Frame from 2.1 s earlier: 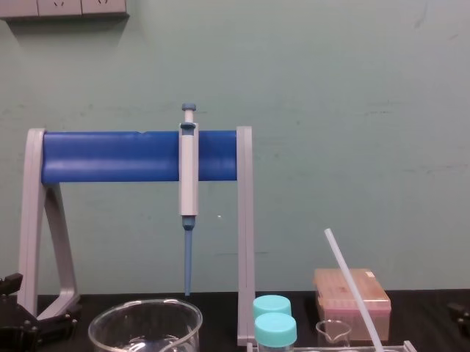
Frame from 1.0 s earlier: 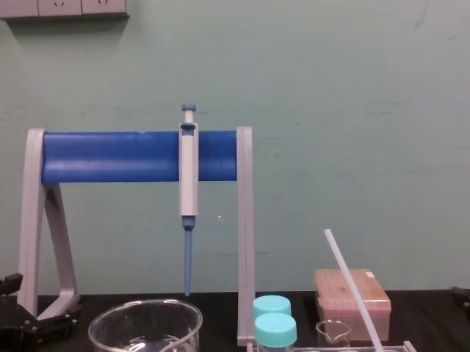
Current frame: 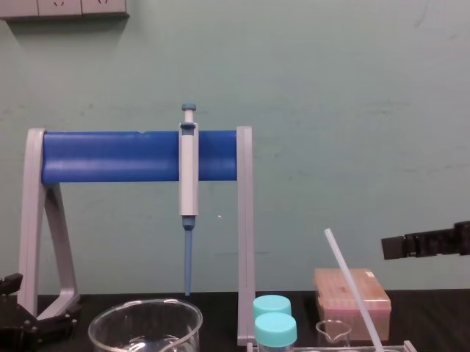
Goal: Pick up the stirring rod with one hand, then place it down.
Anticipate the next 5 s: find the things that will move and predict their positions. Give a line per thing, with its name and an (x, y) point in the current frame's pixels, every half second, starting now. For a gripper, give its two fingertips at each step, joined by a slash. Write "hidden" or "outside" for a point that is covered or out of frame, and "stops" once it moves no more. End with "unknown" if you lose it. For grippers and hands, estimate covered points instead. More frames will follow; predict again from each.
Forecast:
white stirring rod: (368, 323) (368, 323) (368, 323) (368, 323) (368, 323) (370, 323) (378, 316) (386, 286) (391, 232) (390, 201) (390, 196)
right gripper: (384, 249)/(407, 244) (372, 263)/(391, 257) (348, 278)/(366, 269) (328, 290)/(344, 280) (326, 293)/(342, 284) (336, 293)/(343, 288) (348, 285)/(351, 282) (360, 251)/(363, 248) (369, 195)/(372, 193) (369, 163)/(372, 161) (369, 158)/(372, 156)

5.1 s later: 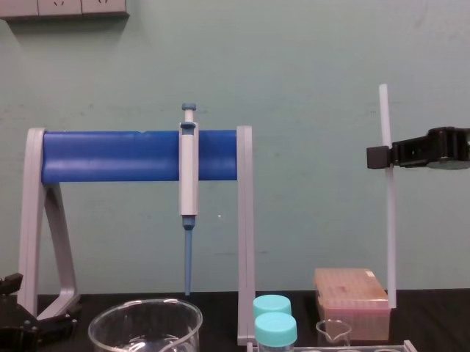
white stirring rod: (390, 196) (390, 196) (390, 197) (390, 197) (390, 197) (390, 197) (391, 196) (395, 190) (397, 193) (389, 226) (383, 256)
right gripper: (369, 158)/(372, 157) (369, 159)/(372, 157) (369, 159)/(372, 157) (369, 159)/(372, 158) (369, 159)/(372, 158) (369, 159)/(372, 158) (369, 158)/(372, 156) (372, 152)/(375, 151) (372, 155)/(375, 153) (365, 189)/(368, 186) (359, 219)/(363, 216)

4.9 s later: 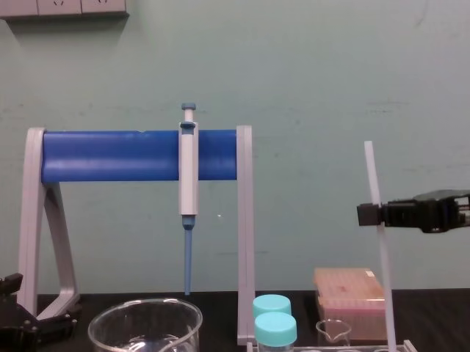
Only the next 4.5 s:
white stirring rod: (383, 253) (382, 268) (379, 284) (375, 297) (372, 308) (367, 317) (363, 323) stops
right gripper: (359, 216)/(363, 213) (359, 231)/(363, 228) (356, 248)/(359, 244) (351, 262)/(358, 257) (347, 276)/(357, 268) (349, 276)/(367, 265) (365, 267)/(387, 254) (430, 261)/(422, 257) (424, 286)/(417, 281) (417, 311)/(412, 304)

